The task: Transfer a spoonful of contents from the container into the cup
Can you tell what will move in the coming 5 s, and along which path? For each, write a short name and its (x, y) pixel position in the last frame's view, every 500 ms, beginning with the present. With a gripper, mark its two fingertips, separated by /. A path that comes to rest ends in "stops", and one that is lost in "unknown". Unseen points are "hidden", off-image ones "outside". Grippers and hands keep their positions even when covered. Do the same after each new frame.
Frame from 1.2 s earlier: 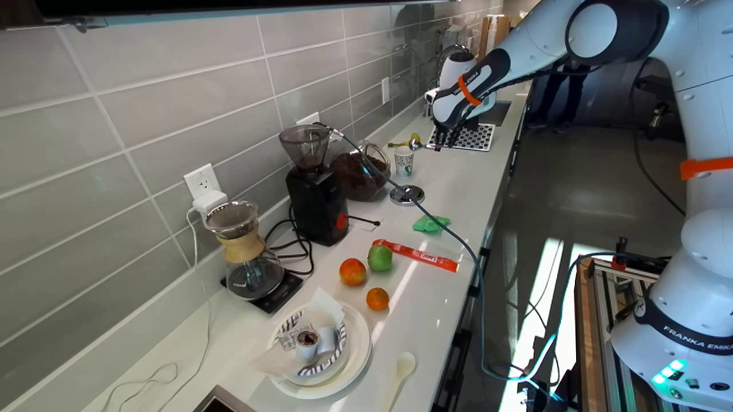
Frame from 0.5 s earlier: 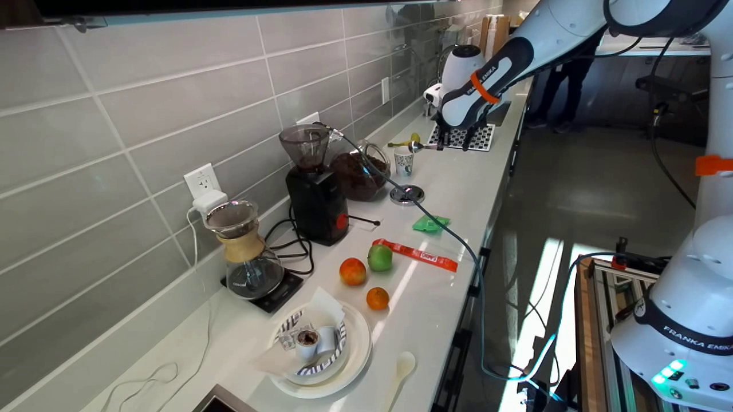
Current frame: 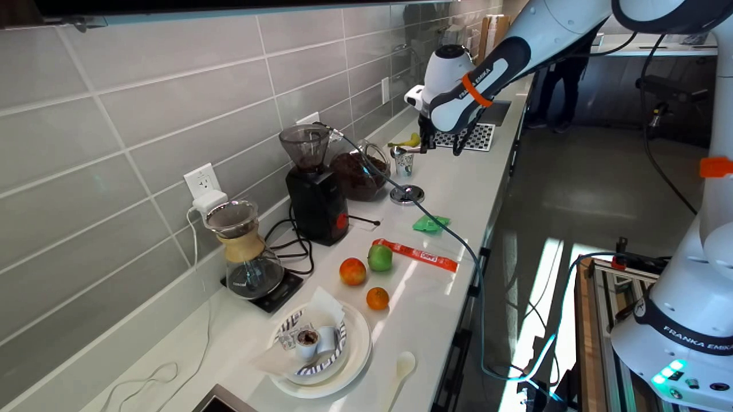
metal spoon: (405, 151) (397, 154) (389, 157) (380, 160) (373, 165) (370, 168) (369, 169) (371, 169) (379, 166) (388, 162) (399, 155)
gripper: (423, 151)/(423, 152) (415, 153)/(416, 154) (407, 155)/(407, 156) (395, 158)/(395, 159) (386, 161)/(386, 162) (384, 162)/(384, 163) (384, 158)/(385, 163) (386, 148)/(389, 166) (395, 143)/(398, 165) (408, 142)/(407, 163) (419, 139)/(412, 156)

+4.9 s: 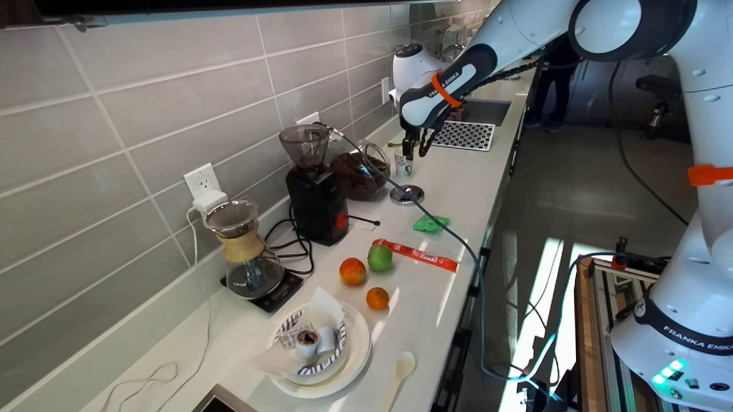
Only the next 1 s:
gripper: (417, 140)/(411, 159) (422, 134)/(413, 149) (422, 131)/(414, 144)

